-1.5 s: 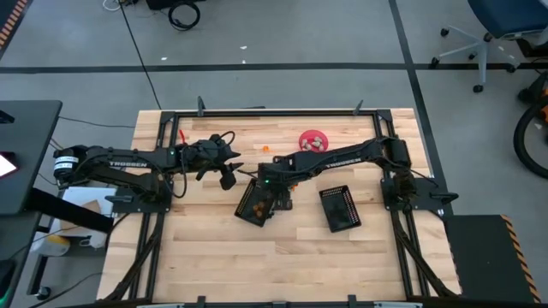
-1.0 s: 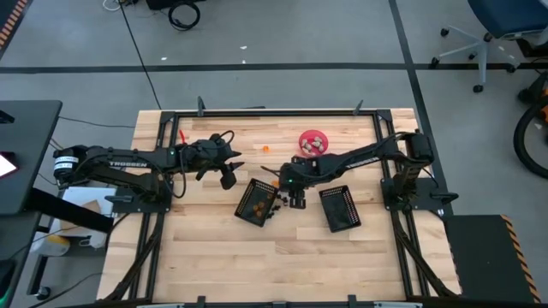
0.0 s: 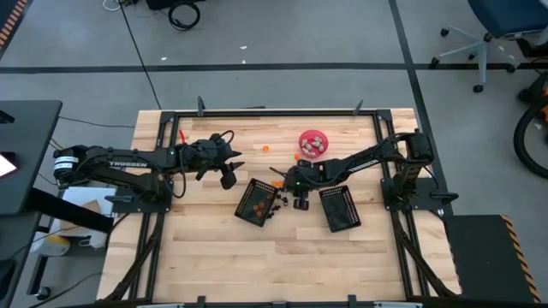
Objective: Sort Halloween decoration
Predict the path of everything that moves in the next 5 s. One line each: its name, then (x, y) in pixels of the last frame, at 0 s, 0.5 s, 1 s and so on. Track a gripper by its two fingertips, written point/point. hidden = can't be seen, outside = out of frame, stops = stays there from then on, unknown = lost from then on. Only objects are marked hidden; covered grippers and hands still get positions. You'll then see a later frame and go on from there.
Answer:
robot's right gripper: (290, 190)/(291, 185) (291, 187)/(292, 181) (271, 188)/(272, 182) (266, 193)/(267, 183) (283, 162)/(285, 151) (291, 159)/(292, 148) (299, 161)/(297, 150) (298, 161)/(296, 153) (299, 163)/(297, 158) (287, 174)/(286, 168) (272, 197)/(270, 191)

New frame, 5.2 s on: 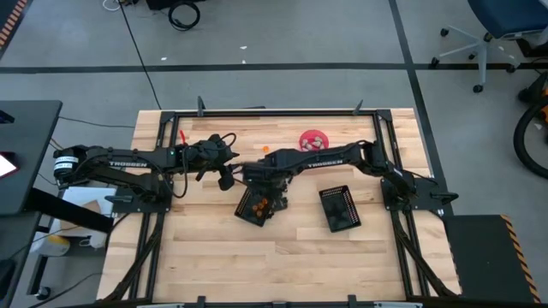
robot's left gripper: (239, 156)/(242, 163) (239, 156)/(242, 163) (248, 151)/(252, 157) (265, 144)/(268, 150) (263, 142)/(267, 147) (265, 146)/(268, 151) (264, 151)/(266, 154) (262, 157)/(263, 159) (270, 178)/(270, 180) (269, 178)/(270, 181) (266, 162)/(269, 167)
robot's right gripper: (268, 197)/(266, 190) (275, 191)/(274, 182) (281, 184)/(281, 175) (283, 181)/(284, 172) (284, 180)/(285, 171) (283, 180)/(284, 172) (283, 180)/(284, 172) (293, 178)/(294, 169) (304, 172)/(306, 163) stops

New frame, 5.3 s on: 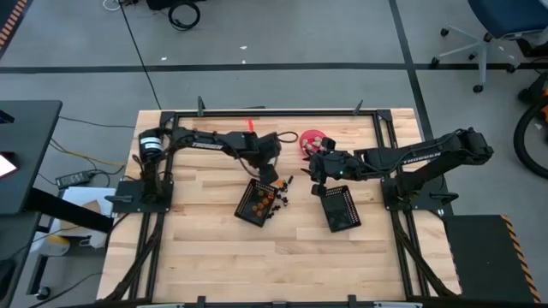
robot's left gripper: (266, 162)/(271, 170) (263, 161)/(267, 169) (256, 162)/(260, 171) (238, 157)/(242, 166) (234, 161)/(238, 170) (233, 163)/(237, 171) (232, 165)/(235, 172) (232, 167)/(234, 172) (236, 167)/(237, 170) (238, 163)/(239, 166) (240, 165)/(241, 172)

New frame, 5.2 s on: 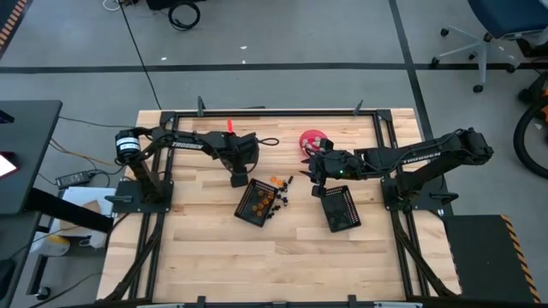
robot's left gripper: (243, 163)/(244, 171) (242, 167)/(243, 173) (239, 171)/(239, 174) (230, 172)/(231, 175) (234, 165)/(234, 168) (249, 177)/(249, 180) (257, 194)/(258, 199) (259, 184)/(260, 193) (267, 164)/(271, 171) (268, 164)/(272, 171) (275, 165)/(278, 172)
robot's right gripper: (300, 171)/(302, 162) (300, 171)/(302, 162) (300, 171)/(302, 163) (299, 171)/(301, 162) (300, 171)/(301, 163) (301, 172)/(302, 163) (301, 172)/(303, 163) (302, 173)/(304, 165) (311, 171)/(313, 162) (312, 164)/(314, 155) (311, 164)/(313, 156)

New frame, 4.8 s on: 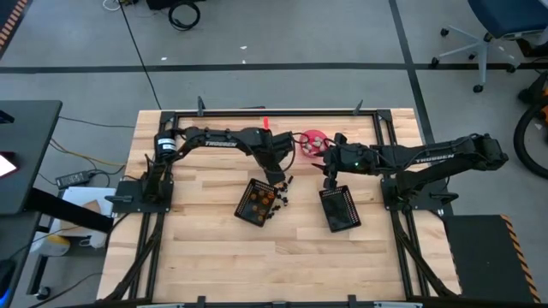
robot's left gripper: (270, 163)/(274, 170) (274, 169)/(276, 177) (276, 173)/(276, 182) (275, 176)/(274, 185) (273, 178)/(272, 183) (273, 173)/(273, 176) (269, 181)/(269, 184) (254, 197)/(253, 204) (276, 182)/(276, 192) (281, 170)/(282, 179) (278, 172)/(278, 182)

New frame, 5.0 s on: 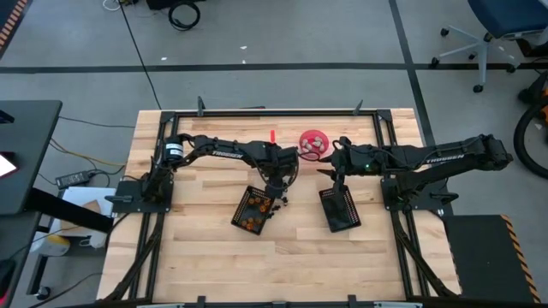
robot's left gripper: (278, 172)/(278, 182) (274, 173)/(273, 182) (275, 182)/(274, 190) (276, 183)/(275, 188) (275, 182)/(275, 185) (267, 182)/(267, 185) (253, 198)/(252, 207) (285, 188)/(283, 197) (281, 185)/(279, 195) (262, 168)/(262, 178) (260, 169)/(259, 179)
robot's right gripper: (317, 170)/(318, 161) (317, 170)/(318, 161) (316, 169)/(318, 161) (317, 169)/(318, 161) (317, 169)/(318, 161) (317, 169)/(318, 161) (317, 170)/(318, 161) (315, 172)/(317, 163) (295, 172)/(298, 164) (289, 182)/(289, 173) (292, 185)/(289, 178)

